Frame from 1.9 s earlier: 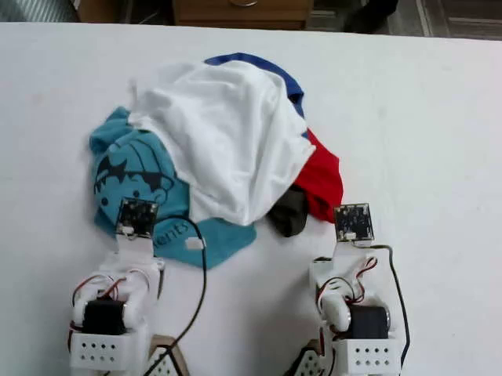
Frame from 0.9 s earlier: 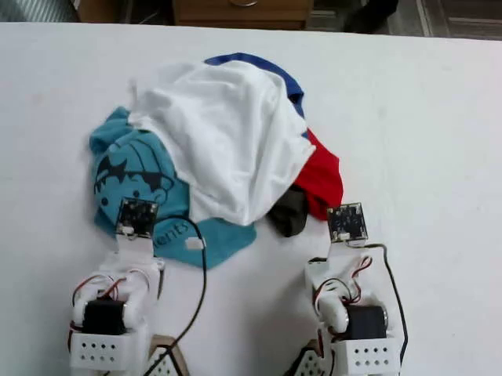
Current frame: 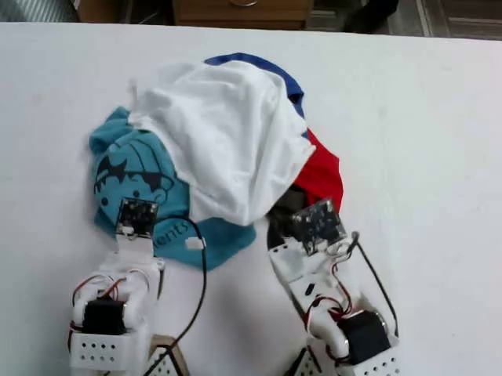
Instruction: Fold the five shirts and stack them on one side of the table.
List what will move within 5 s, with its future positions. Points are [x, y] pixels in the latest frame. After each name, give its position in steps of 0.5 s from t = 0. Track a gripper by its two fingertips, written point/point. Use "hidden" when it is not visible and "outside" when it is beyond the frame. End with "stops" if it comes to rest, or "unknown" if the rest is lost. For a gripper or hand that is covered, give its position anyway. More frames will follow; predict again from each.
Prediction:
white shirt: [223, 136] [223, 136] [223, 136] [223, 136] [225, 137] [228, 137] [232, 138] stops
left gripper: [141, 265]/[147, 266] [141, 265]/[147, 266] [141, 265]/[147, 266] [141, 265]/[147, 266] [142, 265]/[148, 266] [143, 265]/[149, 266] [144, 265]/[150, 266] [132, 251]/[144, 251] [112, 226]/[132, 225] [102, 208]/[131, 208] [106, 200]/[145, 205]
right gripper: [271, 222]/[282, 218] [259, 186]/[282, 180] [245, 172]/[274, 159] [244, 162]/[265, 152] [258, 159]/[273, 151] [281, 154]/[295, 148] [303, 149]/[317, 144] [326, 167]/[338, 164] [349, 200]/[360, 199] [362, 226]/[372, 226] [361, 241]/[370, 242]

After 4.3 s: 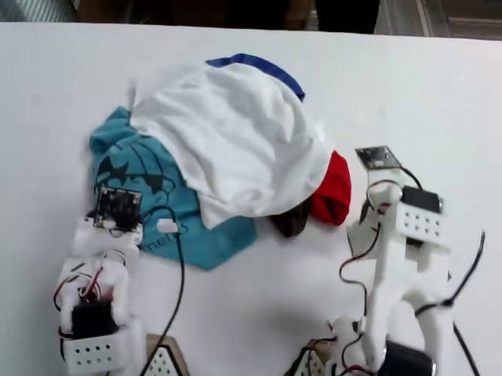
white shirt: [233, 138] [233, 138] [233, 138] [233, 138] [233, 138] [186, 142] [86, 152] [59, 165] [33, 179] [22, 184] [22, 184]
teal printed shirt: [163, 193] [163, 193] [163, 193] [163, 193] [163, 193] [136, 196] [78, 208] [53, 227] [29, 247] [19, 255] [19, 255]
dark blue shirt: [248, 102] [248, 102] [248, 102] [248, 102] [248, 102] [218, 104] [148, 110] [105, 119] [62, 128] [45, 132] [45, 132]
dark grey shirt: [213, 174] [213, 174] [213, 174] [213, 174] [213, 174] [213, 174] [213, 174] [213, 174] [213, 174] [213, 174] [190, 167]
left gripper: [100, 211]/[125, 210] [105, 203]/[140, 206] [109, 195]/[154, 203] [127, 178]/[177, 190] [148, 158]/[202, 175] [110, 148]/[150, 163] [14, 150]/[25, 154] [48, 137]/[72, 141] [81, 124]/[119, 129] [139, 146]/[162, 152] [85, 137]/[96, 141]
right gripper: [362, 219]/[373, 220] [361, 235]/[370, 236] [360, 251]/[368, 251] stops

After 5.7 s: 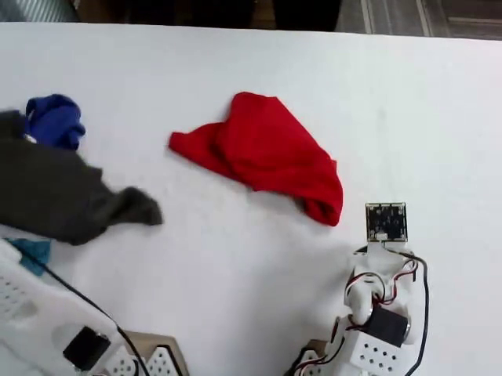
dark grey shirt: [56, 191] [41, 206] stops
red printed shirt: [268, 154] [268, 154] [268, 154] [268, 154] [268, 154] [266, 154] [256, 155] [238, 160] [209, 178] [207, 181] [206, 184]
left gripper: outside outside outside [38, 78]/[86, 75] [131, 125]/[177, 132] [161, 140]/[190, 149] [167, 139]/[174, 142] [140, 141]/[147, 143] [110, 188]/[117, 190] [98, 193]/[105, 194] [87, 198]/[94, 198]
right gripper: [361, 251]/[369, 251] [361, 251]/[369, 251] [361, 251]/[369, 251] [361, 251]/[369, 251] [361, 251]/[369, 251] [361, 251]/[369, 251] [361, 244]/[382, 241] [344, 223]/[388, 212] [249, 188]/[289, 168] [215, 181]/[240, 168] [180, 174]/[191, 168]

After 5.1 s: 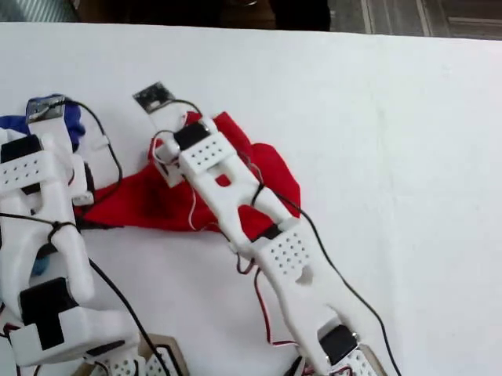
left gripper: [85, 199]/[92, 199] [85, 199]/[92, 199] [77, 197]/[94, 194] [110, 144]/[150, 143] [135, 128]/[178, 129] [156, 129]/[170, 130] [159, 136]/[166, 137] [135, 155]/[142, 157] [126, 193]/[133, 194] [121, 201]/[128, 203] [115, 196]/[122, 198]
right gripper: [173, 172]/[181, 168] [238, 136]/[246, 134] [285, 117]/[293, 116] [282, 118]/[290, 116] [278, 125]/[286, 124] [279, 133]/[287, 132] [281, 127]/[288, 126] [260, 119]/[267, 117] [240, 142]/[249, 139] [279, 123]/[303, 121] [276, 143]/[311, 135]

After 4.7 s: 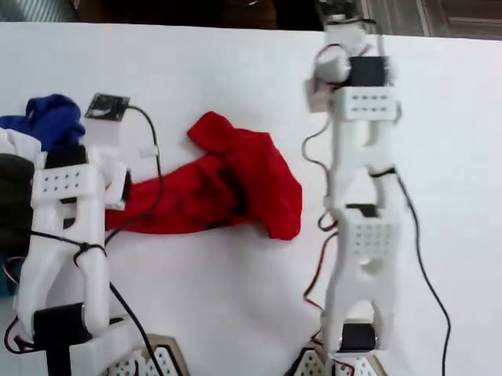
red printed shirt: [217, 186] [212, 186] [212, 186] [228, 185] [260, 211] [254, 224] [250, 228] [249, 226] [247, 225] [254, 203] [262, 176]
left gripper: [120, 197]/[127, 198] [112, 196]/[119, 197] [112, 196]/[119, 197] [117, 198]/[124, 200] [137, 208]/[144, 211] [132, 215]/[139, 217] [128, 218]/[135, 220] [123, 218]/[131, 220] [119, 219]/[126, 219] [124, 187]/[132, 188] [132, 147]/[140, 149]
right gripper: [311, 105]/[344, 103] [253, 168]/[289, 157] [250, 192]/[261, 186] [291, 177]/[299, 174] [329, 201]/[341, 196] [275, 174]/[306, 164] [251, 162]/[282, 152] [246, 160]/[267, 154] [241, 159]/[251, 155] [286, 135]/[294, 133] [344, 107]/[353, 104]

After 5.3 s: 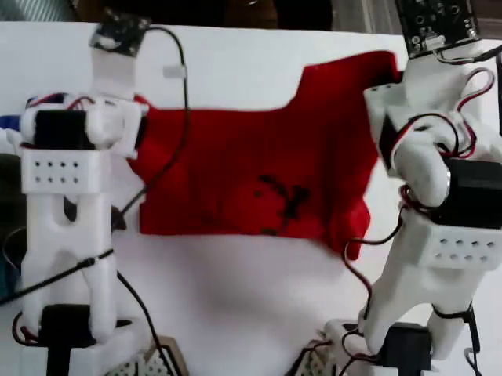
red printed shirt: [267, 160] [265, 133] [289, 110] [292, 115] [297, 153] [284, 204] [315, 145] [297, 188] [280, 186] [266, 178] [256, 178]
left gripper: [136, 124]/[144, 125] [124, 85]/[132, 86] [122, 55]/[131, 55] [85, 51]/[95, 52] [45, 66]/[57, 68] [25, 97]/[38, 100] [66, 101]/[77, 104] [40, 146]/[53, 148] [66, 130]/[77, 131] [111, 108]/[120, 109] [147, 96]/[156, 98]
right gripper: [378, 89]/[387, 86] [391, 56]/[402, 54] [444, 8]/[460, 8] [469, 13]/[485, 14] [491, 106]/[500, 111] [499, 187]/[500, 196] [495, 65]/[500, 69] [498, 135]/[500, 142] [462, 72]/[473, 76] [413, 38]/[426, 39] [372, 52]/[381, 49]

